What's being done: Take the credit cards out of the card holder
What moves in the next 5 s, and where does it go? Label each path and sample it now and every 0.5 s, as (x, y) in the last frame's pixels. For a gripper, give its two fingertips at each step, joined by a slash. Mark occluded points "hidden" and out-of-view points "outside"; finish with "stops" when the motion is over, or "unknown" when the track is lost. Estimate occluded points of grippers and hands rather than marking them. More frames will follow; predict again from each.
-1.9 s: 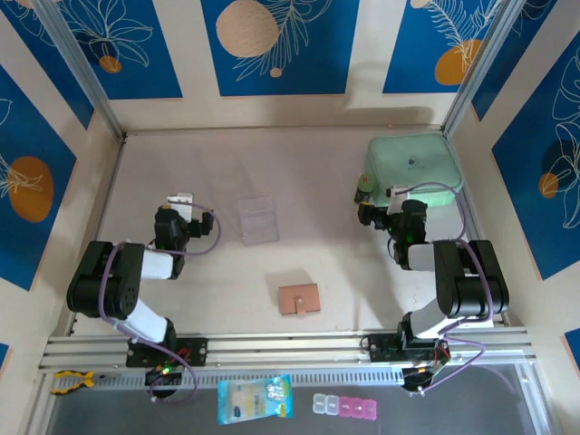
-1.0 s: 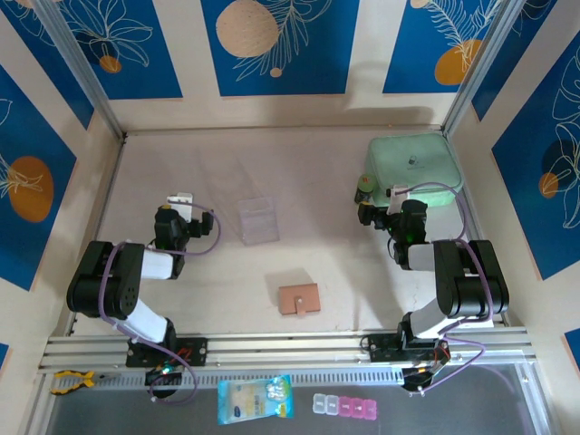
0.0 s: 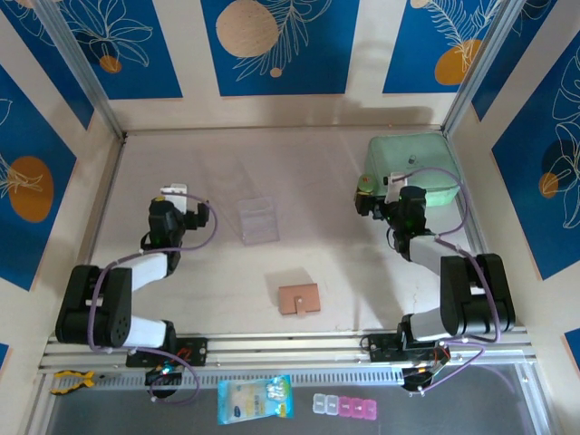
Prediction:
clear plastic box: (258, 221) (258, 221) (258, 221) (258, 221) (258, 221) (258, 221) (259, 221) (264, 217) (284, 201) (289, 202) (289, 202)
robot's left gripper: (169, 199)/(201, 201) (168, 194)/(200, 192) (176, 195)/(207, 188) (179, 205)/(208, 198) (172, 212)/(202, 203) (172, 212)/(201, 203) (172, 212)/(201, 203) (172, 212)/(201, 203) (172, 212)/(201, 203) (172, 212)/(202, 204) (185, 213)/(210, 205)
robot's right gripper: (363, 195)/(392, 192) (350, 193)/(378, 191) (316, 202)/(337, 200) (293, 209)/(307, 209) (279, 213)/(289, 213) (274, 214)/(282, 213) (275, 214)/(280, 214) (280, 213)/(281, 213) (307, 196)/(308, 196) (306, 197)/(309, 197) (304, 193)/(312, 193)

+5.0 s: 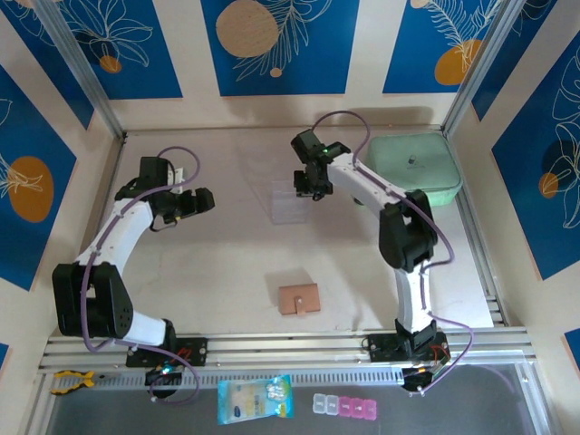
brown leather card holder: (299, 299) (299, 299) (299, 299) (299, 298) (296, 296) (287, 291) (283, 290) (284, 289) (288, 271) (291, 259) (291, 259)
robot's left gripper: (186, 213)/(211, 205) (244, 224)/(260, 219) (273, 257)/(284, 255) (283, 268)/(294, 265) (279, 272)/(289, 268) (251, 264)/(261, 257) (236, 264)/(246, 257) (235, 265)/(246, 258) (235, 265)/(246, 257) (235, 264)/(246, 256) (248, 263)/(258, 256)
robot's right gripper: (304, 193)/(312, 193) (296, 251)/(311, 251) (293, 309)/(311, 310) (290, 312)/(312, 314) (291, 293)/(314, 297) (272, 276)/(300, 280) (268, 286)/(300, 283) (274, 288)/(300, 285) (278, 268)/(301, 266) (281, 257)/(304, 255) (281, 251)/(307, 249)

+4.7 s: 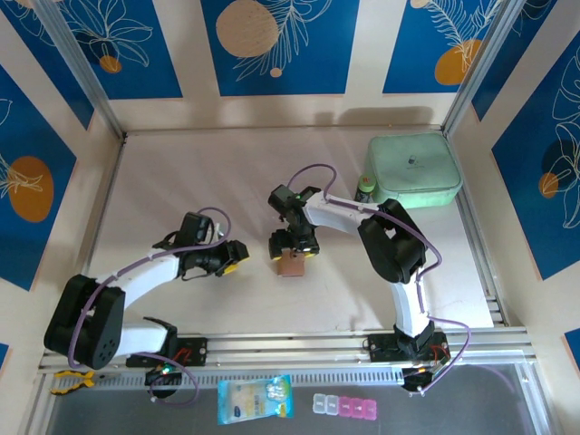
robot's left gripper: (238, 265)/(249, 257) (256, 258)/(263, 253) (276, 252)/(277, 252) stops
robot's right gripper: (280, 258)/(305, 254) (288, 250)/(311, 249) (297, 255)/(312, 255) (291, 253)/(303, 252) (290, 258)/(303, 256) (293, 259)/(302, 257) (295, 258)/(300, 257) (298, 256)/(305, 255) (308, 255)/(316, 254) stops

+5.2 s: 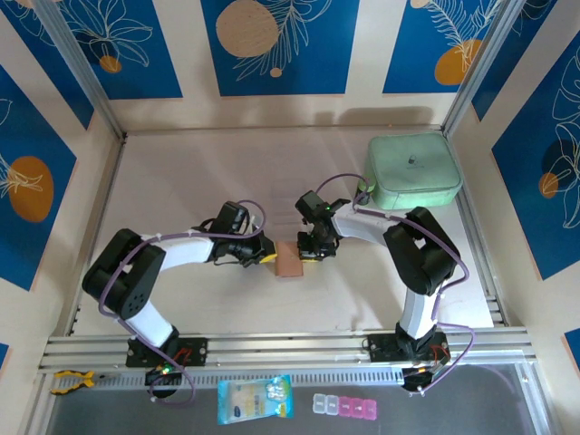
brown leather card holder: (289, 259) (292, 257) (288, 256) (277, 257) (277, 257) (279, 257) (283, 256) (287, 257) (290, 258) stops
robot's left gripper: (275, 255)/(277, 254) (271, 248)/(273, 247) (263, 244)/(266, 242) (258, 246)/(261, 244) (259, 251)/(262, 248) (263, 256)/(264, 255) (265, 260)/(266, 260) stops
robot's right gripper: (307, 258)/(309, 258) (311, 251)/(312, 252) (303, 248)/(304, 248) (292, 245)/(293, 245) (293, 245)/(294, 245) (303, 247)/(304, 247) (311, 250)/(312, 250) (317, 249)/(318, 249) (322, 254)/(323, 254) (324, 259)/(326, 259) (325, 258)/(331, 258)

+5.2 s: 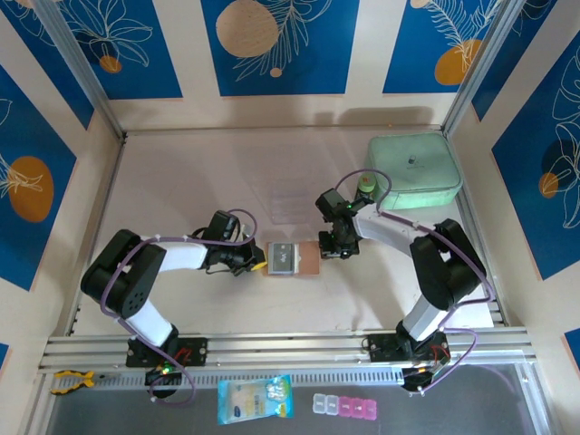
robot's left gripper: (266, 263)/(266, 263) (266, 263)/(267, 263) (267, 263)/(267, 262) (267, 263)/(267, 263) (267, 267)/(267, 267) (264, 265)/(265, 264) (262, 261)/(267, 257) (266, 264)/(273, 261) (267, 265)/(274, 262) (270, 258)/(277, 255) (267, 262)/(273, 260)
robot's right gripper: (329, 256)/(336, 256) (332, 245)/(342, 244) (300, 245)/(313, 244) (307, 257)/(330, 255) (307, 261)/(331, 258) (307, 262)/(330, 258) (300, 251)/(321, 250) (287, 250)/(303, 253) (289, 247)/(303, 250) (290, 247)/(304, 249) (291, 251)/(304, 254)

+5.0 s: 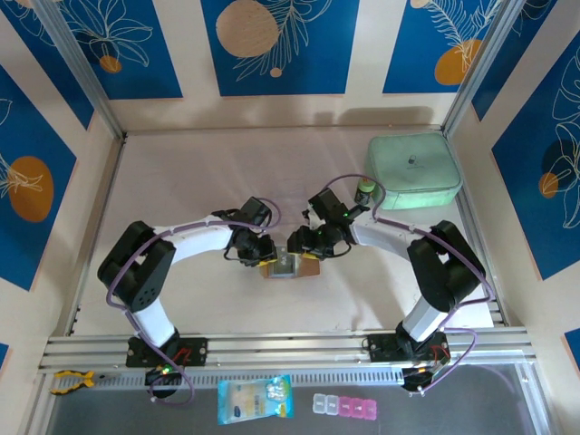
robot's right gripper: (291, 251)/(304, 254) (287, 250)/(296, 253) (287, 254)/(295, 257) (287, 256)/(293, 258) (286, 258)/(292, 259) (291, 257)/(298, 258) (292, 249)/(299, 251) (298, 255)/(305, 257) (296, 257)/(306, 260) (296, 256)/(303, 259) (296, 256)/(300, 257)

